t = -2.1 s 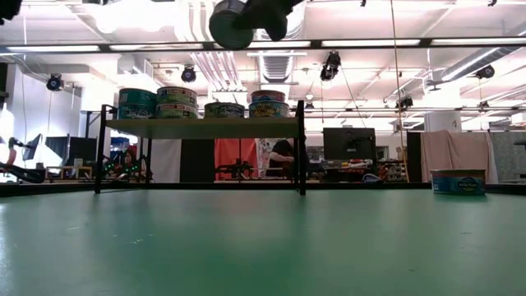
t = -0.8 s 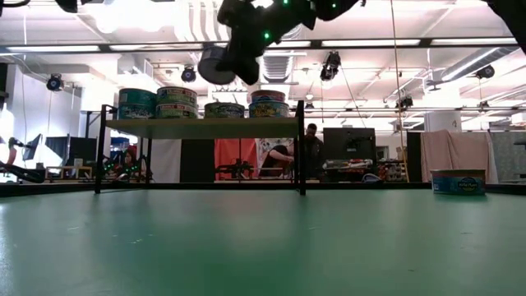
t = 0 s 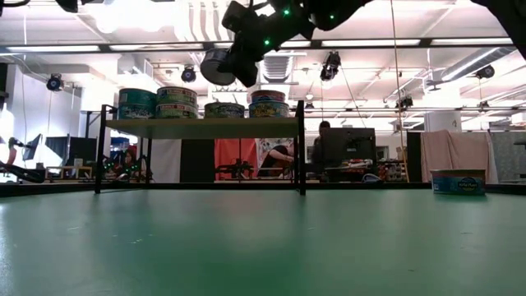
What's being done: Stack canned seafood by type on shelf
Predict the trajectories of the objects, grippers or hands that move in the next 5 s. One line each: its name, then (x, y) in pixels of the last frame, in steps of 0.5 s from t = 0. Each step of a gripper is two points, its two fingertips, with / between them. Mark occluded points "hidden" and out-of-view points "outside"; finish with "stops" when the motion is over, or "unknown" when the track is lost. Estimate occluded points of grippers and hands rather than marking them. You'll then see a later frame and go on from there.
silver can with dark label: (219, 67) (215, 61) (208, 45) (209, 44) (205, 61) (213, 74) (220, 86) (220, 97) (221, 97) (225, 93) (223, 98)
robot's right gripper: (218, 68)/(220, 61) (216, 64)/(219, 58) (208, 46)/(211, 41) (207, 45)/(211, 40) (203, 59)/(206, 54) (221, 82)/(221, 76) (219, 86)/(220, 80) (219, 100)/(219, 94) (219, 96)/(220, 91) (221, 89)/(224, 85) (220, 94)/(223, 90)

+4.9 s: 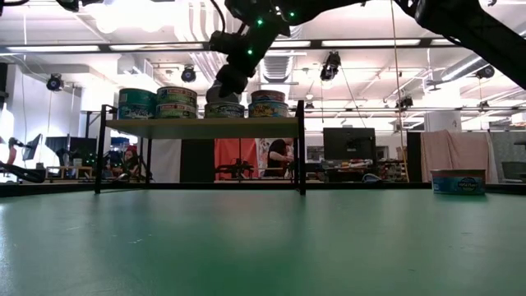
robot's right gripper: (220, 94)/(223, 90) (218, 95)/(221, 90) (218, 95)/(221, 89) (218, 95)/(220, 90) (214, 90)/(217, 85) (214, 93)/(216, 88) (213, 98)/(215, 93) (213, 103)/(216, 94) stops

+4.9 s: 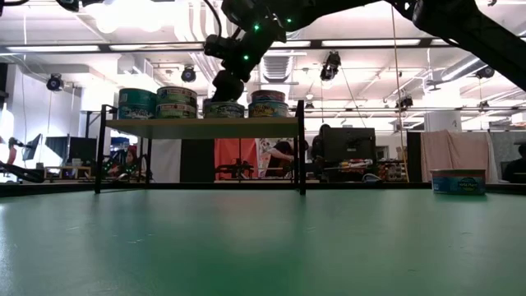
blue and pink Wild Planet can: (459, 182) (459, 182) (459, 182) (459, 182) (459, 182) (459, 182) (459, 182) (459, 182) (459, 182) (457, 182) (444, 183)
robot's right gripper: (212, 103)/(218, 90) (213, 100)/(219, 87) (213, 99)/(219, 86) (214, 99)/(220, 86) (219, 63)/(226, 54) (258, 17)/(262, 28) (334, 55)/(339, 62) (395, 120)/(401, 120) (440, 149)/(441, 148) (451, 168)/(451, 168) (442, 176)/(443, 176)

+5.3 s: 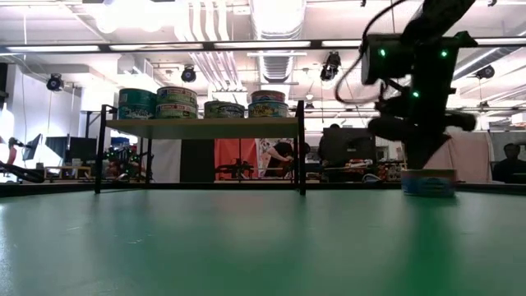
blue and pink Wild Planet can: (428, 183) (382, 183) (354, 184) (331, 185) (325, 185) (325, 185) (325, 185) (325, 185) (325, 185) (327, 185) (327, 179)
robot's left gripper: outside outside outside (174, 4)/(177, 2) (200, 21)/(196, 18) (254, 98)/(254, 99) (299, 134)/(299, 134) (296, 159)/(296, 159) (302, 149)/(302, 149) (303, 166)/(303, 166) (296, 178)/(296, 178)
robot's right gripper: (420, 176)/(420, 176) (361, 172)/(361, 173) (366, 167)/(367, 168) (341, 177)/(341, 177) (326, 146)/(326, 147) (379, 135)/(379, 135) (372, 149)/(376, 157) (360, 146)/(374, 170) (350, 147)/(367, 174) (342, 163)/(362, 193) (340, 165)/(360, 195)

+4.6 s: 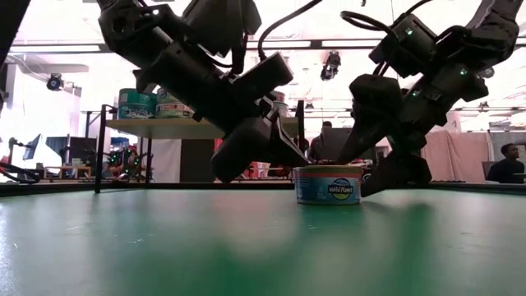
blue and pink Wild Planet can: (328, 185) (326, 178) (325, 172) (315, 167) (312, 168) (315, 159) (318, 147) (325, 89) (291, 45) (267, 50) (269, 60)
robot's left gripper: (303, 169)/(303, 169) (296, 178)/(296, 178) (299, 177)/(299, 177) (297, 180)/(297, 180) (299, 177)/(299, 177) (301, 175)/(301, 175) (298, 170)/(298, 170) (276, 126)/(276, 126) (220, 61)/(220, 61) (196, 52)/(196, 52) (195, 53)/(195, 53)
robot's right gripper: (342, 166)/(362, 195) (337, 161)/(357, 192) (328, 151)/(345, 181) (327, 151)/(335, 170) (329, 151)/(330, 166) (306, 173)/(305, 178) (309, 161)/(308, 166) (332, 90)/(333, 106) (292, 36)/(296, 55) (267, 39)/(270, 55) (273, 64)/(277, 78)

